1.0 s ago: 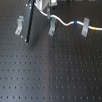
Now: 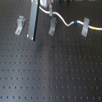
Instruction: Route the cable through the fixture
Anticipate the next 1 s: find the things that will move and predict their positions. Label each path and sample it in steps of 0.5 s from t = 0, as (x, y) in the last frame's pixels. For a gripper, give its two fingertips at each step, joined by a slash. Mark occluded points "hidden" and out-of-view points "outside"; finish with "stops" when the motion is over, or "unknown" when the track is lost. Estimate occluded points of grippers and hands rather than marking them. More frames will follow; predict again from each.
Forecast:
white cable: (69, 25) (67, 23) (69, 25)
robot gripper: (51, 16)/(51, 14) (46, 17)/(47, 15) (48, 23)/(48, 21)

